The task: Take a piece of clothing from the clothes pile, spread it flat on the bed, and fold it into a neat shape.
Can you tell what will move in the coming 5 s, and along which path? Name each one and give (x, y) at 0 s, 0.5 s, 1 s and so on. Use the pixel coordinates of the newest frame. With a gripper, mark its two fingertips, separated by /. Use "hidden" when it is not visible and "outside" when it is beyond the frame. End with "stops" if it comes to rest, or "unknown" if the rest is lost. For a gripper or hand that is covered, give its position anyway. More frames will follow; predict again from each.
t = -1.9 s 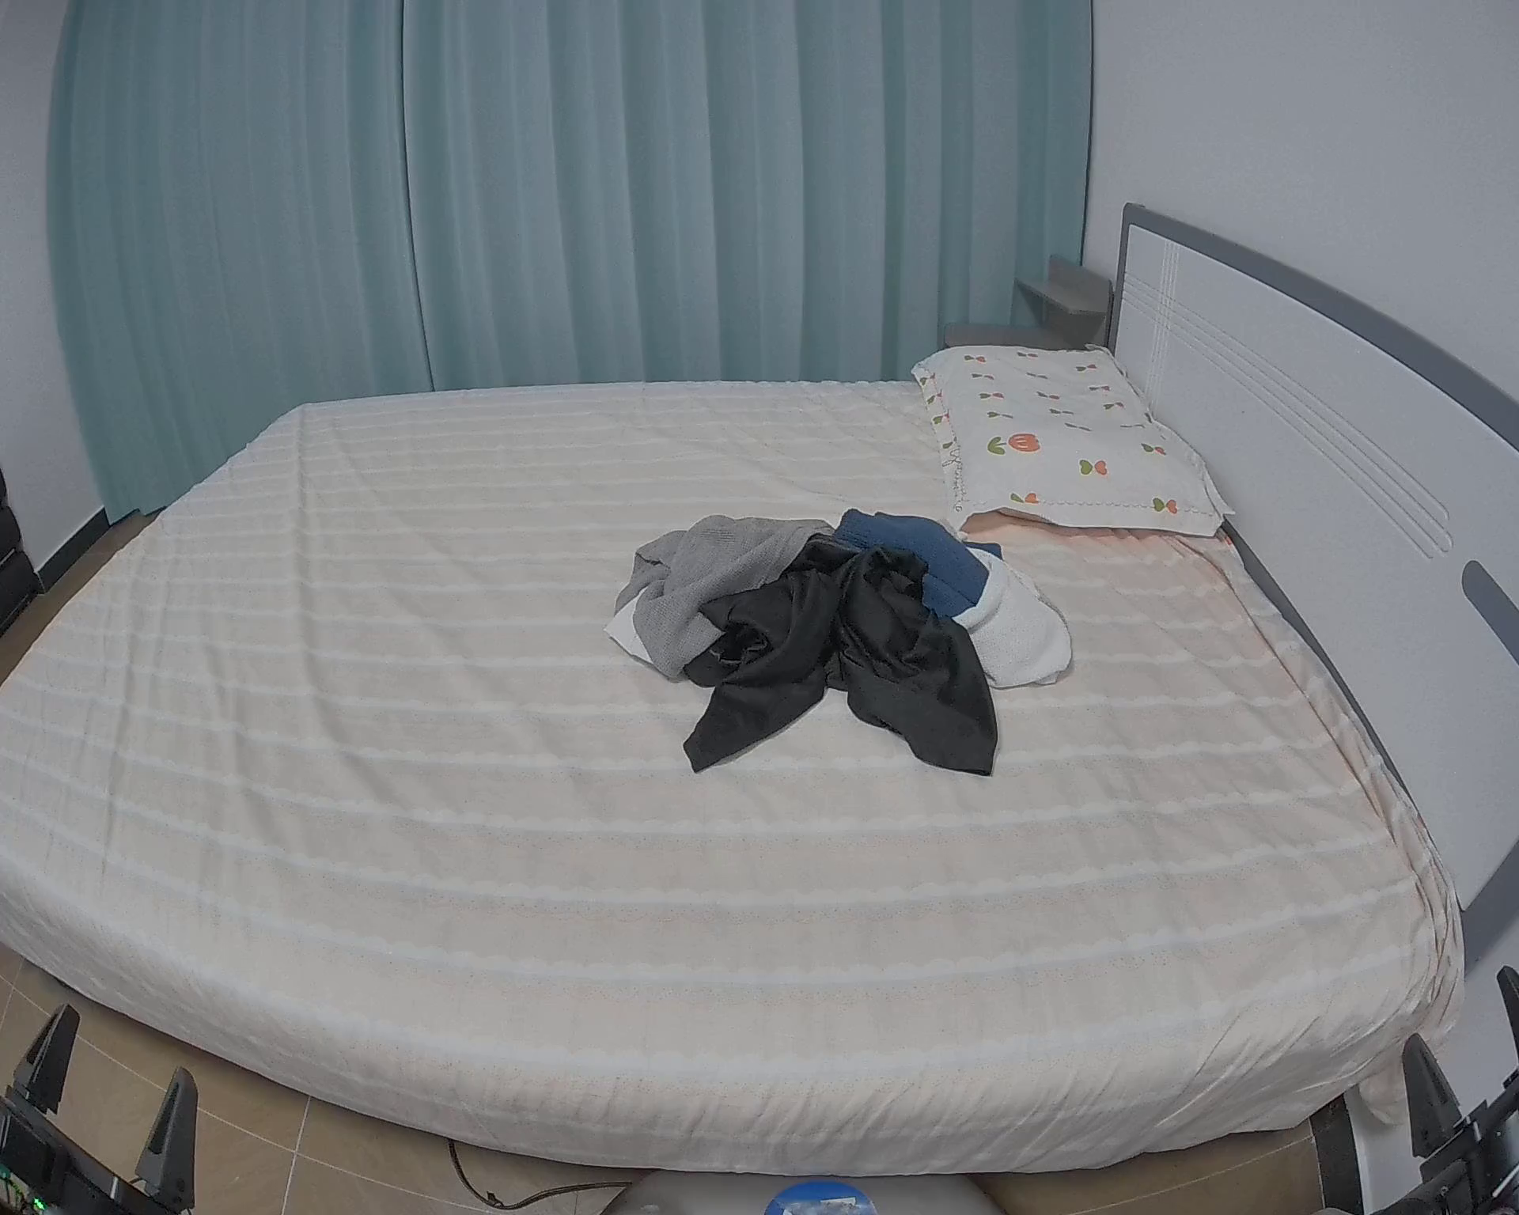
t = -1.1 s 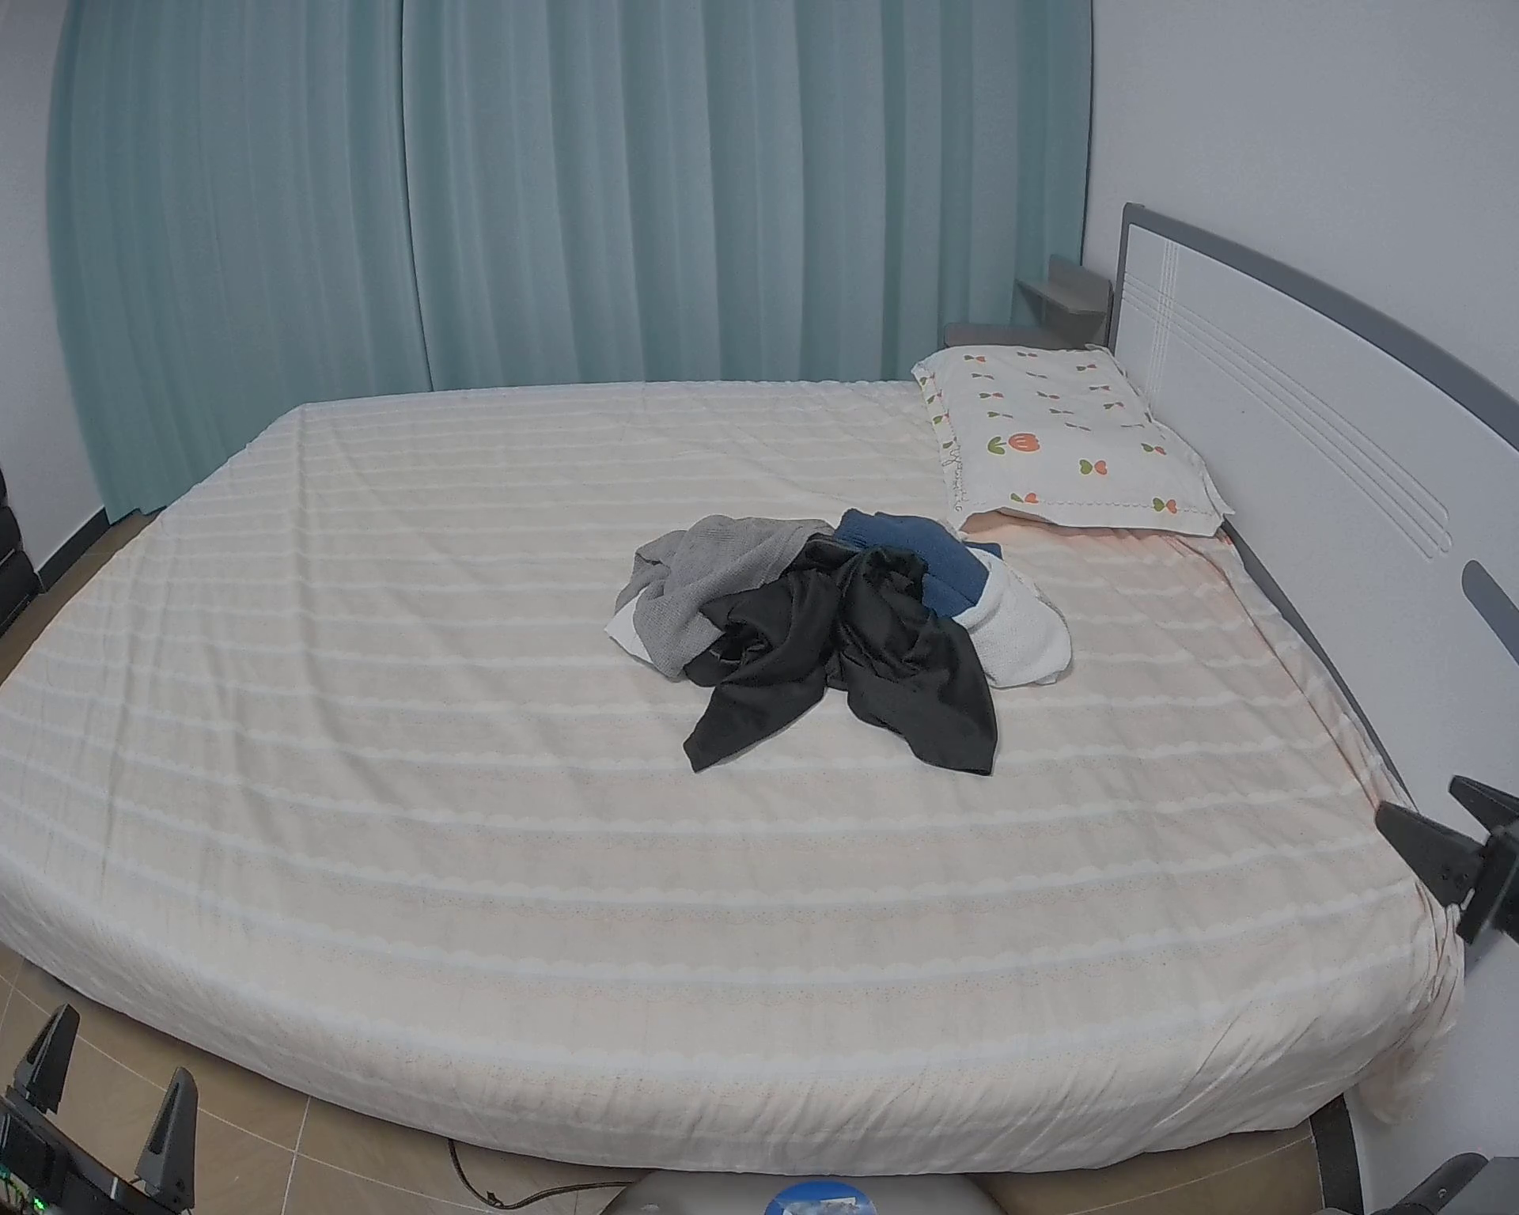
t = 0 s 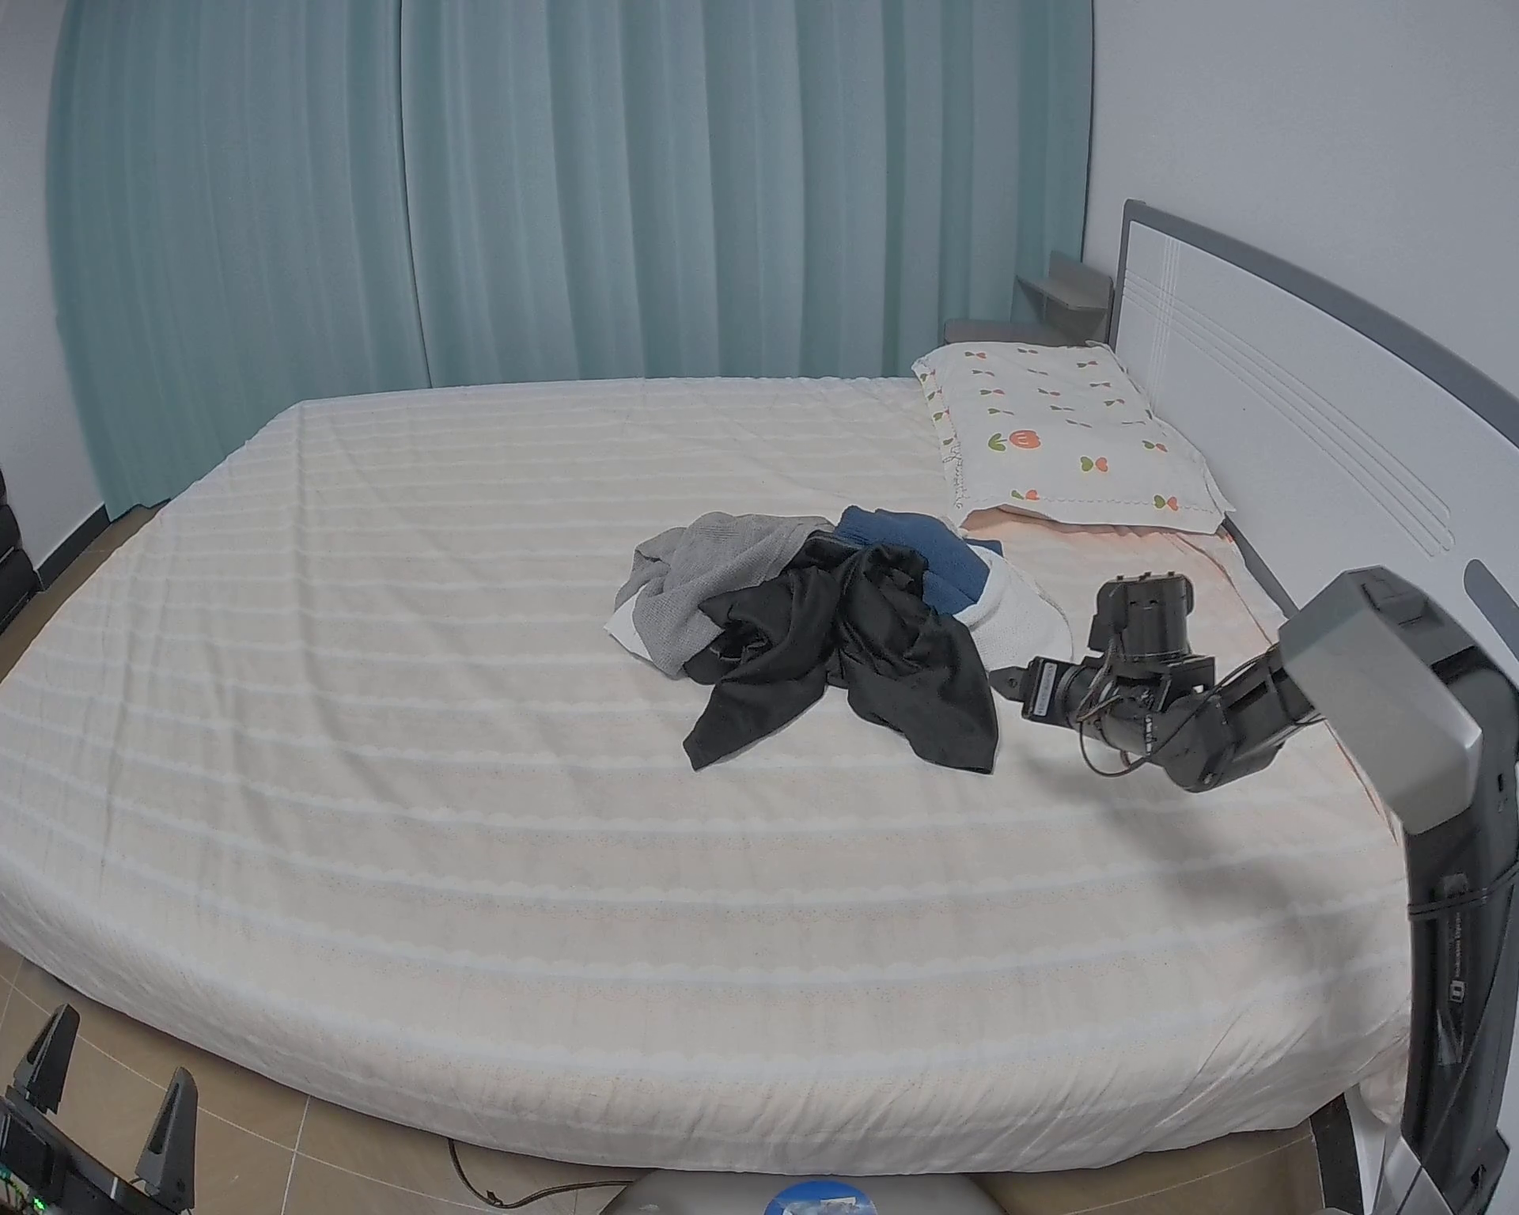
black T-shirt: (845, 655) (845, 655) (846, 655) (847, 655) (874, 686) (901, 718) (956, 712) (972, 717) (970, 725) (963, 729) (962, 709)
robot's left gripper: (76, 1011)/(185, 1073) (76, 1011)/(185, 1073) (76, 1011)/(185, 1073) (76, 1011)/(185, 1073) (76, 1011)/(185, 1073) (76, 1011)/(186, 1073) (43, 965)/(140, 1036) (156, 890)/(263, 967) (363, 927)/(475, 999) (548, 885)/(664, 935) (684, 843)/(795, 885)
robot's right gripper: (995, 669)/(1081, 688) (935, 687)/(1017, 707) (944, 722)/(963, 727) (969, 730)/(974, 731) (998, 771)/(1003, 772) (1064, 727)/(1068, 729) (1134, 545)/(1137, 548) (1132, 515)/(1134, 519) (1120, 523)/(1123, 526) (1095, 530)/(1099, 534) (1101, 489)/(1105, 493)

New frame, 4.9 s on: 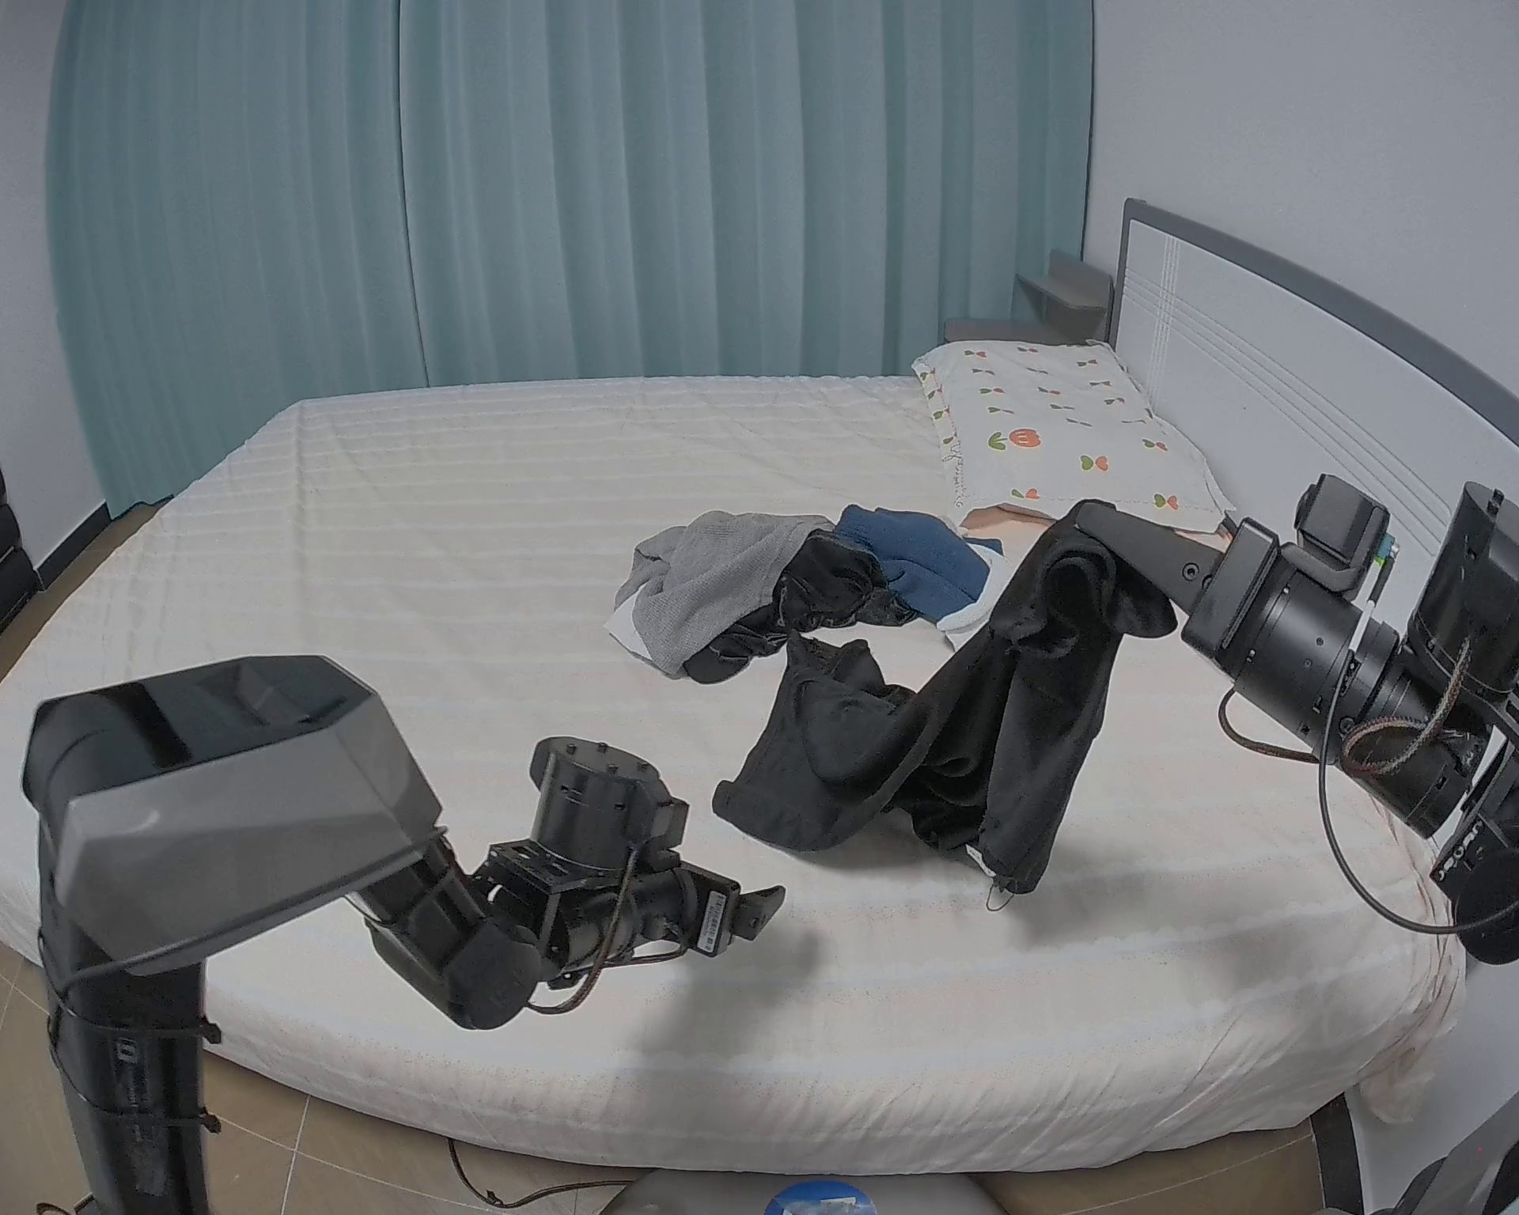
black T-shirt: (961, 712) (966, 695) (965, 697) (954, 707) (914, 704) (867, 752) (830, 818) (826, 805) (837, 802) (866, 804) (898, 809)
robot's left gripper: (665, 849)/(777, 891) (716, 812)/(823, 855) (740, 799)/(828, 819) (733, 803)/(739, 803) (672, 633)/(679, 630) (635, 683)/(641, 679) (621, 847)/(626, 843) stops
robot's right gripper: (1099, 496)/(1102, 499) (1109, 464)/(1112, 468) (1113, 457)/(1116, 461) (1084, 497)/(1088, 501) (1001, 436)/(1006, 440) (994, 597)/(998, 601) (1002, 745)/(1006, 749) (1006, 764)/(1010, 767) (1028, 748)/(1032, 751) (1037, 727)/(1042, 729) (1038, 711)/(1043, 714)

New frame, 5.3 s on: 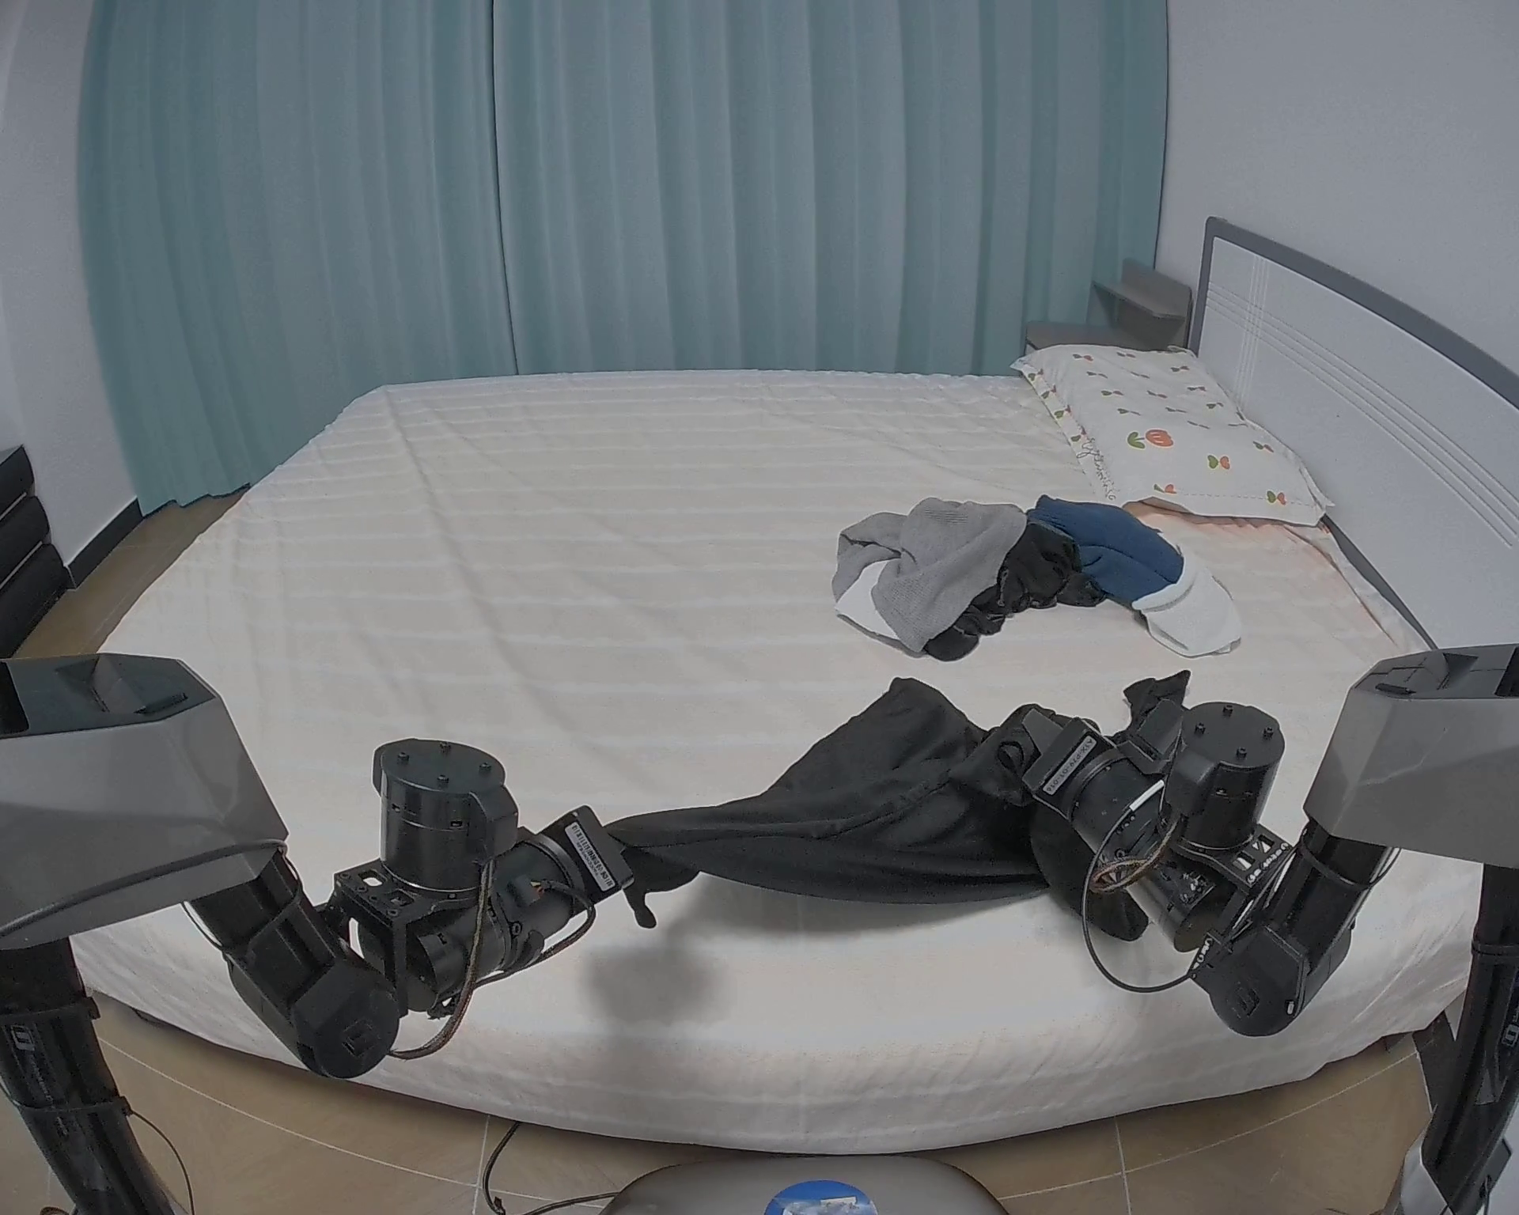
black T-shirt: (914, 807) (926, 812) (930, 819) (930, 828) (936, 831) (940, 809) (934, 660) (896, 619) (859, 732) (835, 864) (826, 909)
robot's left gripper: (616, 841)/(621, 838) (616, 841)/(622, 838) (616, 846)/(622, 843) (615, 841)/(620, 837) (625, 854)/(630, 851) (565, 852)/(571, 849) (462, 584)/(468, 578) (458, 455)/(464, 448) (562, 536)/(567, 531) (622, 679)/(627, 675) (578, 777)/(655, 718)
robot's right gripper: (1037, 708)/(1042, 711) (1033, 706)/(1037, 709) (1032, 711)/(1036, 714) (1030, 713)/(1034, 716) (1066, 721)/(1071, 723) (1160, 681)/(1164, 684) (1359, 281)/(1361, 289) (1283, 191)/(1287, 199) (1122, 362)/(1127, 366) (1051, 566)/(1055, 569) (1033, 643)/(1103, 691)

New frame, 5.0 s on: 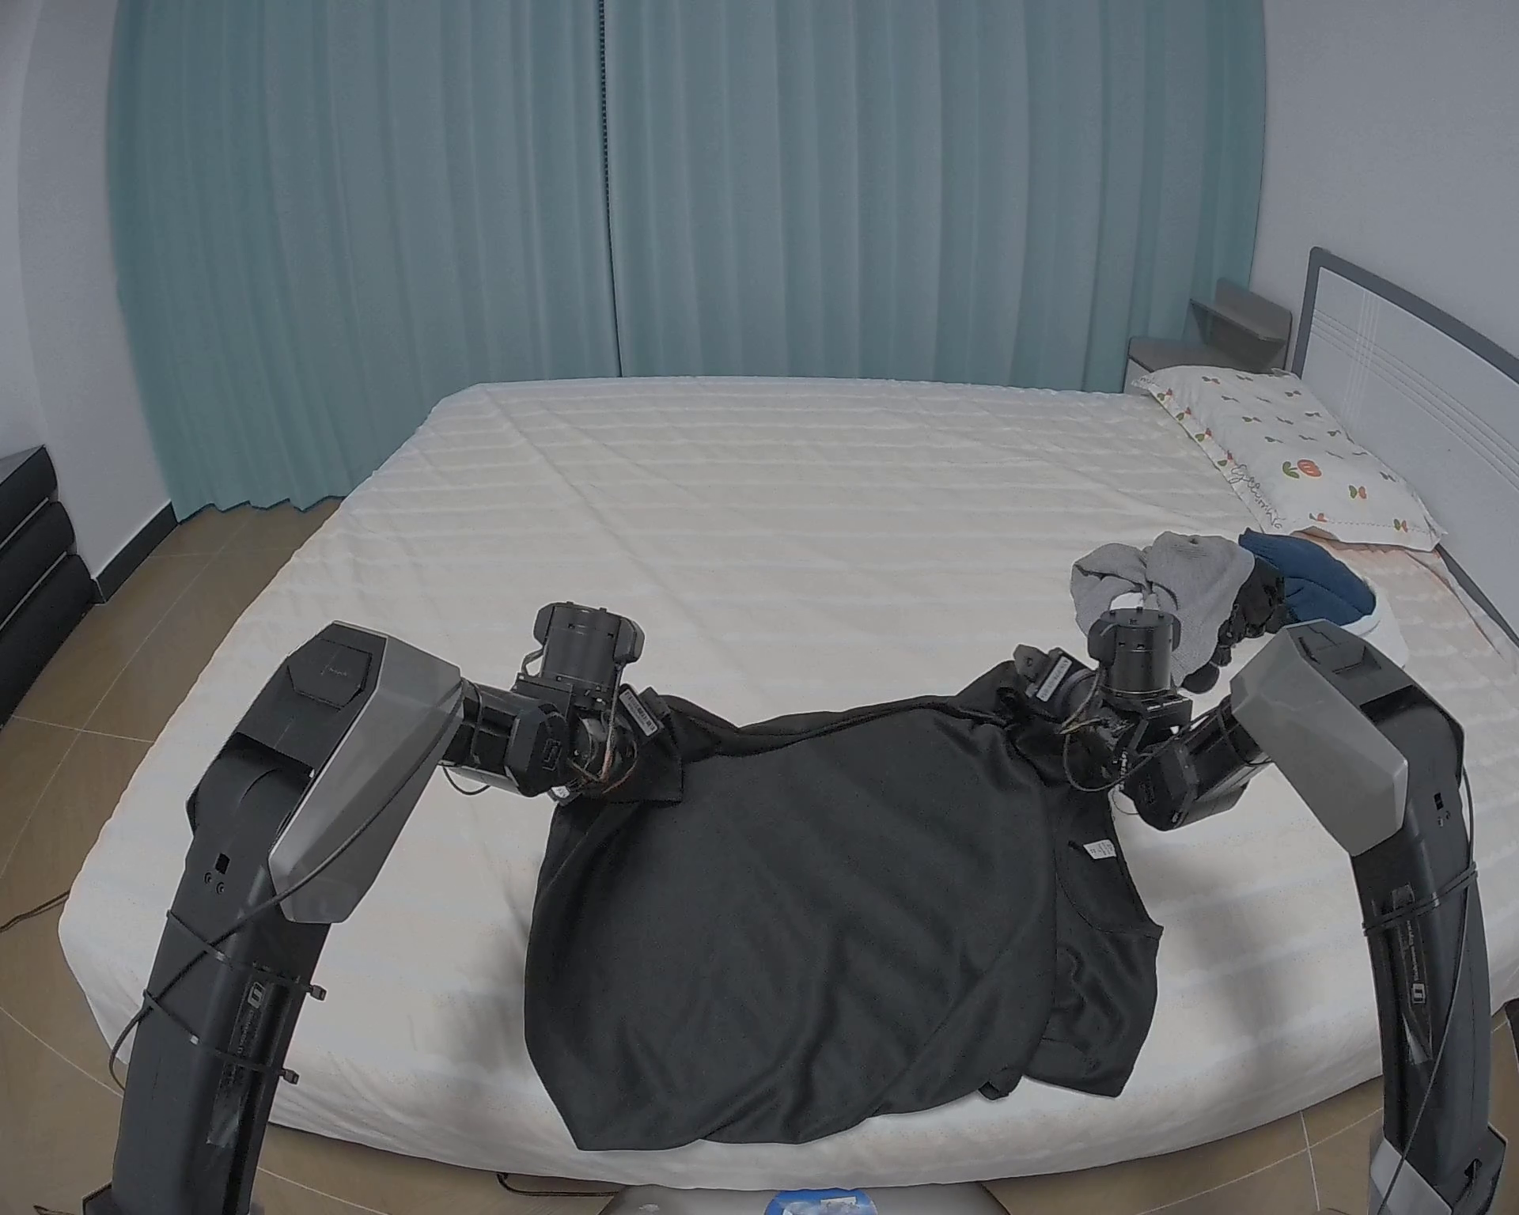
black T-shirt: (826, 909) (826, 909) (826, 909) (826, 909) (826, 909) (826, 909) (816, 880) (807, 876) (807, 870) stops
robot's left gripper: (578, 777)/(655, 718) (539, 777)/(619, 714) (515, 804)/(590, 732) (540, 765)/(621, 698) (591, 776)/(687, 741) (618, 760)/(658, 746) (543, 647)/(548, 645) (521, 673)/(541, 664) (486, 733)/(565, 694) (458, 773)/(540, 725) (483, 881)/(564, 818)
robot's right gripper: (1033, 643)/(1103, 691) (1093, 658)/(1157, 714) (1113, 730)/(1171, 791) (1122, 773)/(1166, 848) (1135, 790)/(1176, 864) stops

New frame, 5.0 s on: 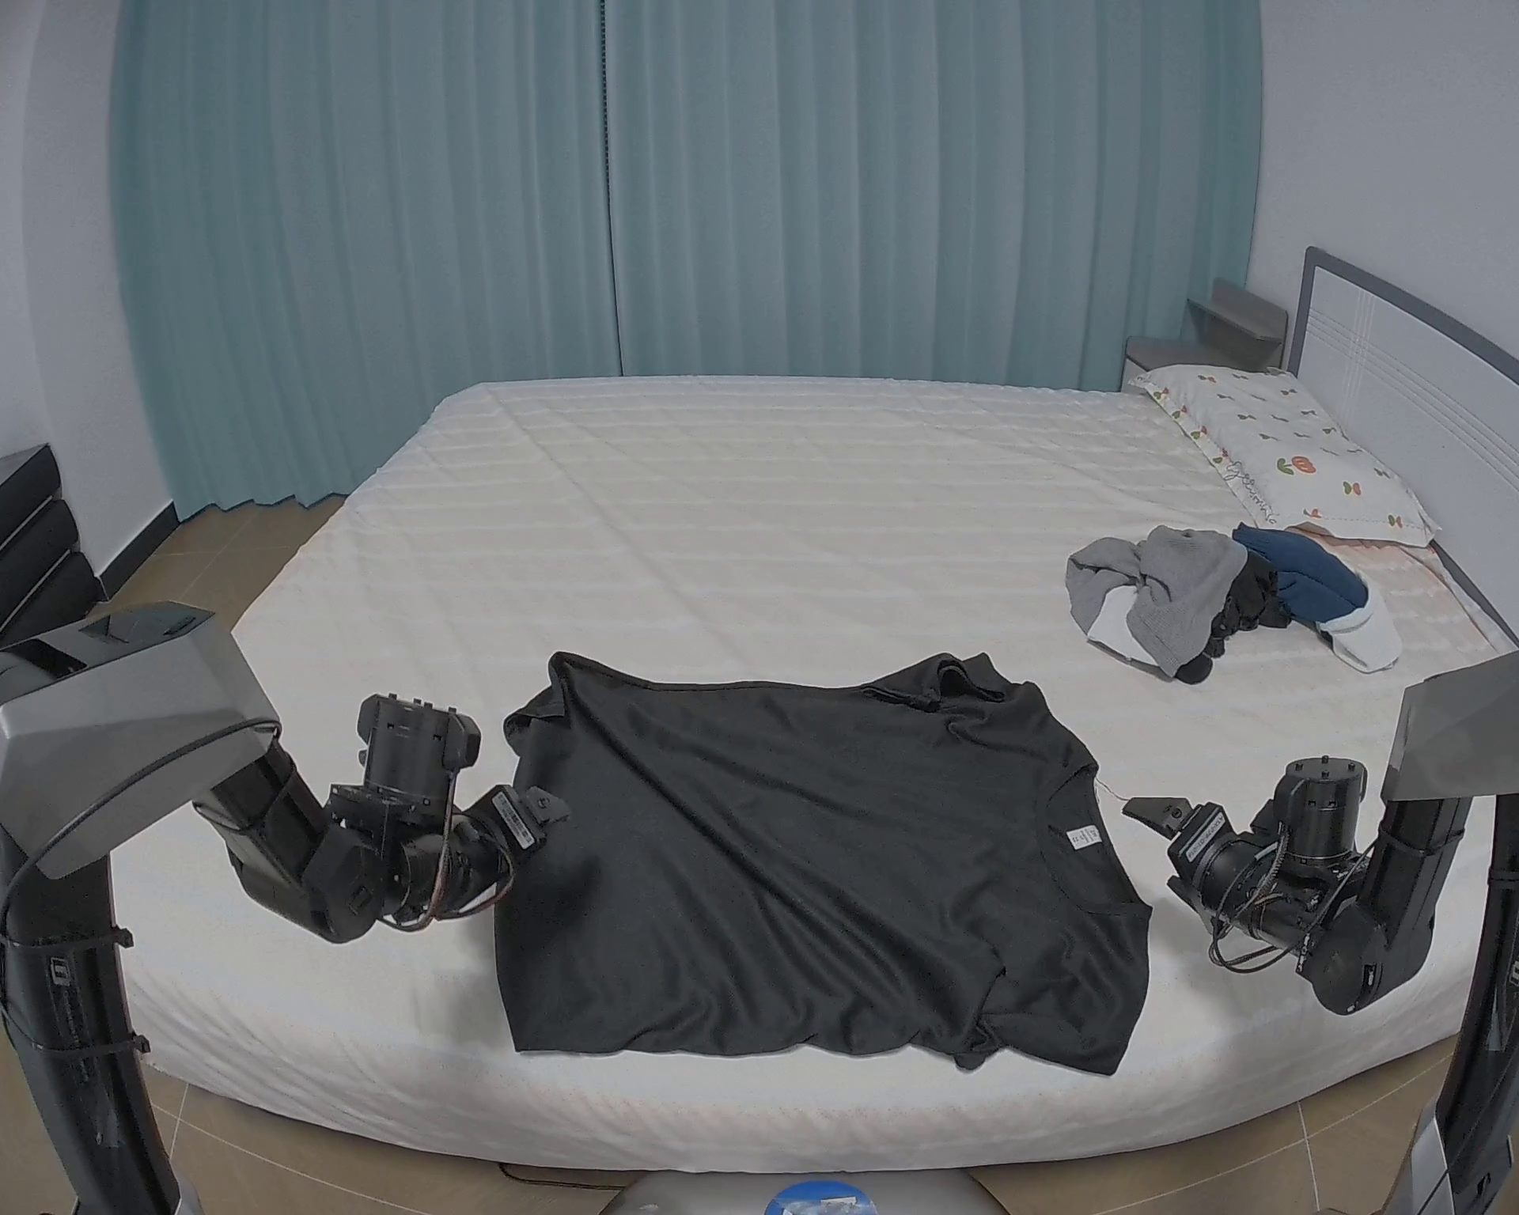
black T-shirt: (807, 859) (811, 841) (784, 850) (767, 857) (767, 857) (767, 857) (767, 858) (762, 858) (755, 848) (748, 835) (741, 821)
robot's left gripper: (483, 881)/(564, 818) (525, 915)/(601, 837) (509, 925)/(587, 847) (434, 1021)/(519, 960) (446, 1024)/(525, 965) (453, 1032)/(534, 976) (484, 1005)/(497, 996) (419, 977)/(424, 973) (404, 963)/(409, 959) (416, 965)/(420, 960) (423, 969)/(427, 964)
robot's right gripper: (1133, 798)/(1174, 871) (1131, 801)/(1172, 874) (1122, 808)/(1164, 880) (1113, 818)/(1157, 889) (1110, 821)/(1154, 892) (1110, 821)/(1154, 892) (1105, 827)/(1150, 897) (1071, 858)/(1123, 922) (1052, 877)/(1083, 906) (1063, 777)/(1066, 779) (1032, 716)/(1042, 725)

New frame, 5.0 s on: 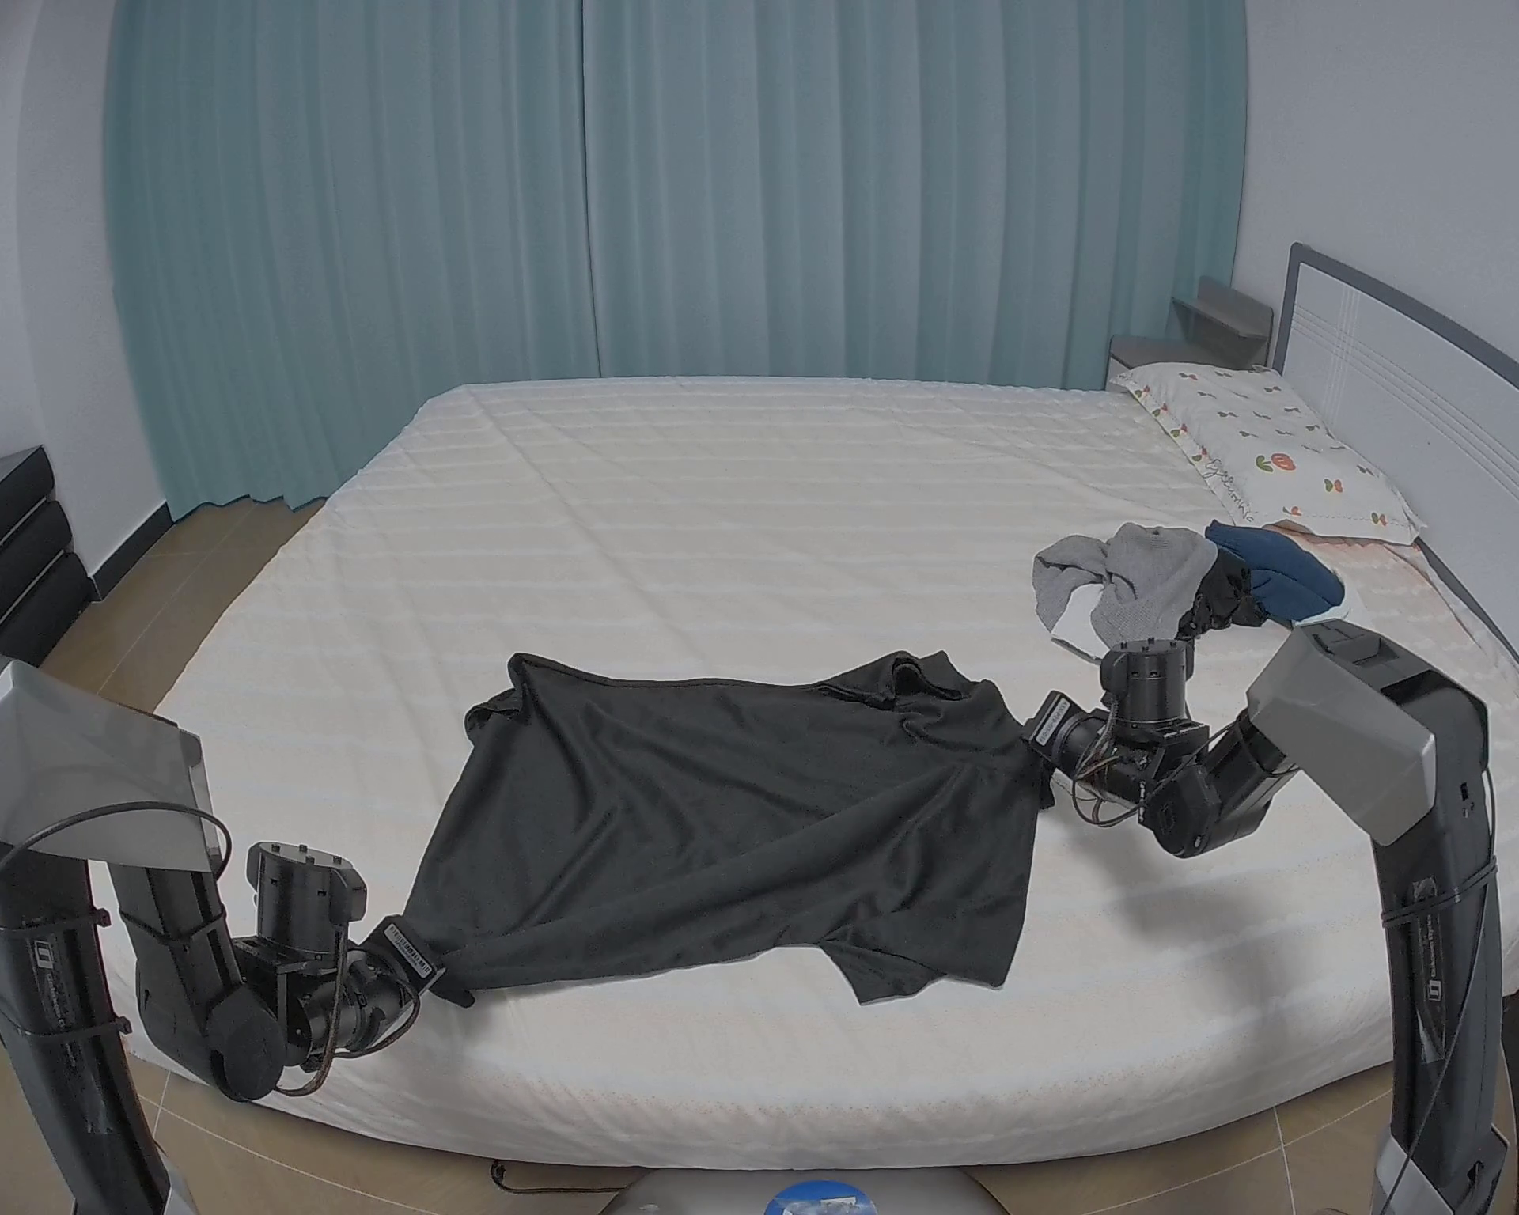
black T-shirt: (741, 821) (739, 822) (738, 823) (738, 823) (739, 826) (746, 841) (759, 868) (769, 895) (774, 911) stops
robot's left gripper: (423, 969)/(427, 964) (425, 979)/(429, 975) (425, 986)/(430, 981) (426, 988)/(431, 984) (427, 988)/(431, 984) (424, 990)/(428, 986) (400, 1003)/(406, 1000) (392, 1047)/(398, 1045) (375, 1079)/(444, 1063) (355, 1042)/(448, 1010) (354, 1025)/(439, 983)
robot's right gripper: (1032, 716)/(1042, 725) (1017, 738)/(1080, 787) (971, 857)/(1044, 895) (942, 901)/(1024, 933) (964, 906)/(1006, 922) (1052, 928)/(1056, 930) (1129, 984)/(1133, 985) (1151, 1017)/(1155, 1019) (1109, 1037)/(1151, 1046) (1070, 931)/(1147, 974) (1063, 876)/(1113, 948)

